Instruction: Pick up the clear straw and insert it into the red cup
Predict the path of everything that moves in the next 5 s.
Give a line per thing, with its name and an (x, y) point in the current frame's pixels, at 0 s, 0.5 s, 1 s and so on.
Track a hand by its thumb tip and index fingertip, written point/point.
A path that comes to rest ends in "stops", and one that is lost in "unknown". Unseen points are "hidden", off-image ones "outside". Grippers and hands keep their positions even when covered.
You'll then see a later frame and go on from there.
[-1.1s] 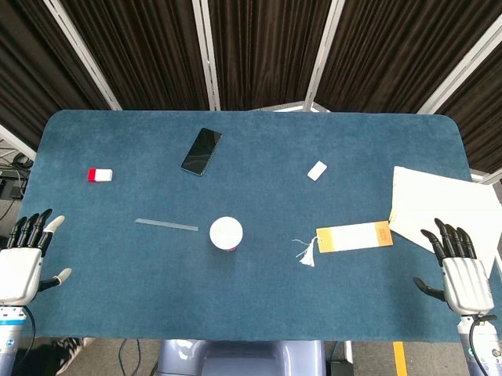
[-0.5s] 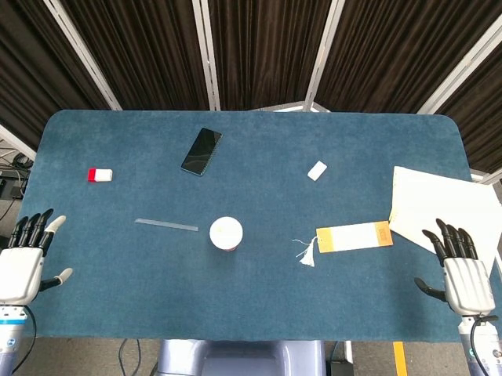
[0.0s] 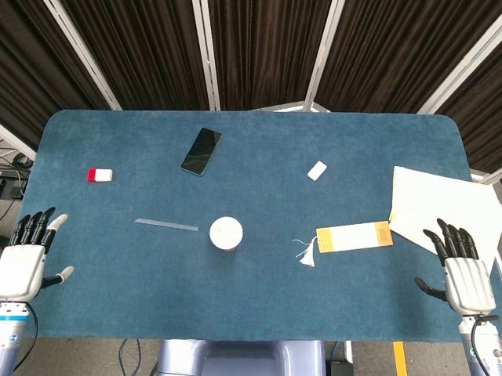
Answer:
clear straw: (166, 225) (166, 225) (166, 225) (166, 225) (166, 225) (166, 225) (169, 222) (169, 213) (190, 213) (221, 218) (228, 223)
left robot hand: (73, 268)/(67, 215) (85, 246)/(86, 222) (123, 227)/(126, 211) (153, 225)/(156, 213) (166, 227)/(169, 218) (172, 229)/(174, 223) (176, 226)/(178, 221) (178, 216)/(181, 210) (199, 212)/(202, 205) (226, 215)/(230, 207) (232, 222)/(235, 214)

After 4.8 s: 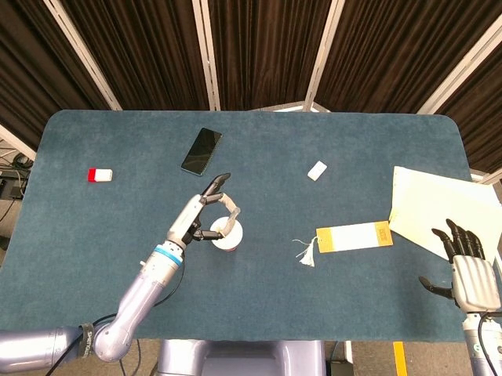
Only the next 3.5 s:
clear straw: (229, 222) (227, 224) (223, 227) stops
left robot hand: (233, 220)/(236, 212) (231, 224)/(233, 215) (226, 226)/(228, 217) (224, 226)/(225, 218) (222, 229)/(227, 209) (218, 228)/(222, 202) (164, 228)/(169, 194) (88, 253)/(85, 207)

